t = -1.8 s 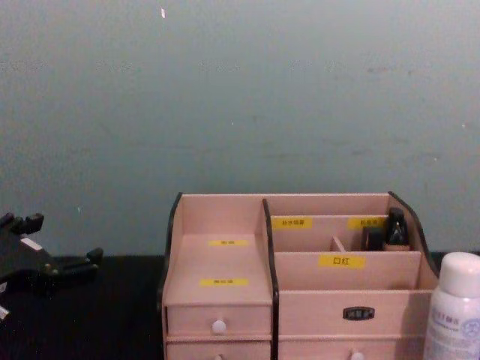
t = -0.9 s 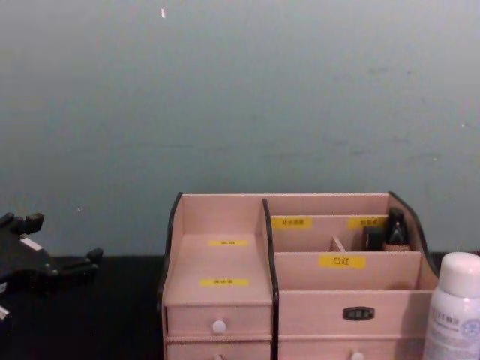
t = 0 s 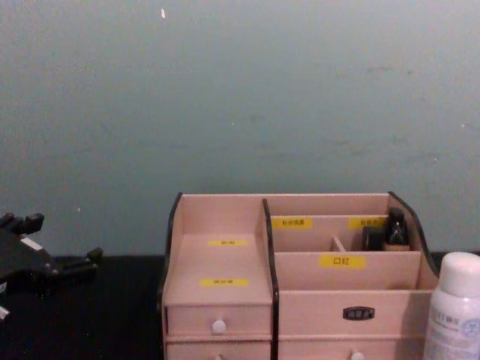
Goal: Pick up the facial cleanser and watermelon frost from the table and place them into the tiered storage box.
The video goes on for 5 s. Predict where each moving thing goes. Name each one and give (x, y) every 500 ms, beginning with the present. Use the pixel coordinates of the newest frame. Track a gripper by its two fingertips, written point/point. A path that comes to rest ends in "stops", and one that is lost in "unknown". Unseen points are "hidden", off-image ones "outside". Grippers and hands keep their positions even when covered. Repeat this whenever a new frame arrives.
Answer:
white spray bottle: (453, 340) (453, 340) (453, 340) (453, 340) (453, 340) (453, 340) (453, 340) (453, 340) (453, 339) (455, 338) (455, 328)
robot's right gripper: (468, 260)/outside (468, 260)/outside outside outside outside (450, 334)/outside (428, 336)/outside (426, 341)/(478, 314) (430, 338)/(473, 315) (435, 333)/(467, 317) (435, 333)/(466, 317)

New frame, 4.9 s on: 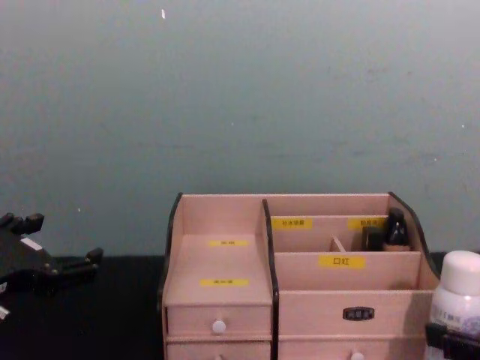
white spray bottle: (455, 337) (458, 290) (443, 229) (396, 180) (353, 173) (332, 172) (322, 179) (317, 194) (317, 209) (317, 220) (316, 227)
robot's right gripper: (435, 333)/(466, 317) (440, 314)/(471, 297) (432, 217)/(464, 202) (372, 178)/(401, 166) (331, 171)/(359, 162) (314, 174)/(340, 164) (304, 176)/(330, 167) (299, 191)/(326, 181) (298, 216)/(325, 205) (299, 220)/(325, 209) (293, 222)/(332, 206)

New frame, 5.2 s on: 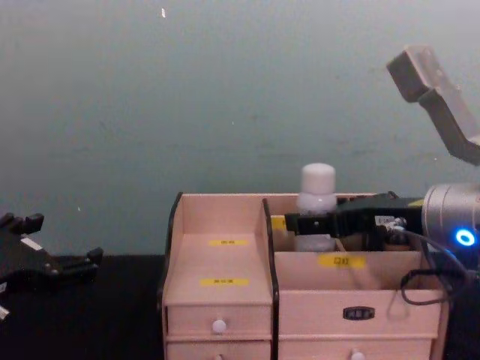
robot's right gripper: (291, 223)/(335, 205) (294, 211)/(339, 194) (342, 225)/(387, 200) (405, 331)/(444, 288) outside/(472, 355) outside outside outside outside outside outside

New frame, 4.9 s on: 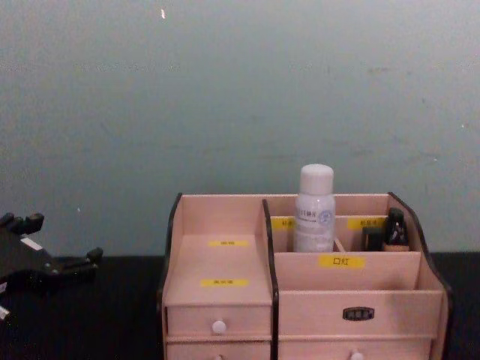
clear jar with blue lid: hidden hidden hidden (398, 321) (328, 243) (271, 215) (243, 227) (221, 238) (218, 241) (216, 245) (216, 245)
robot's right gripper: outside outside outside (401, 329)/(425, 294) (326, 225)/(352, 200) (254, 192)/(281, 173) (218, 208)/(245, 191) (211, 228)/(238, 210) (211, 230)/(238, 213) (206, 232)/(243, 208) (202, 207)/(240, 183)

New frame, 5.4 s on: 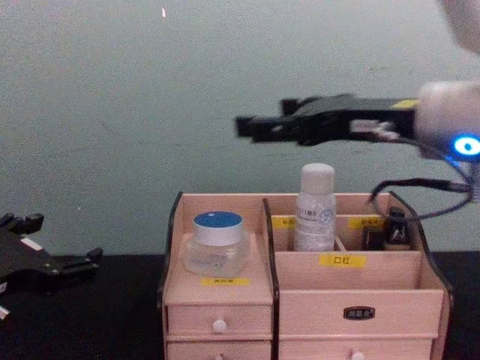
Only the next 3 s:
robot's right gripper: (241, 128)/(286, 107) (418, 139)/(478, 127) outside (468, 284)/outside stops

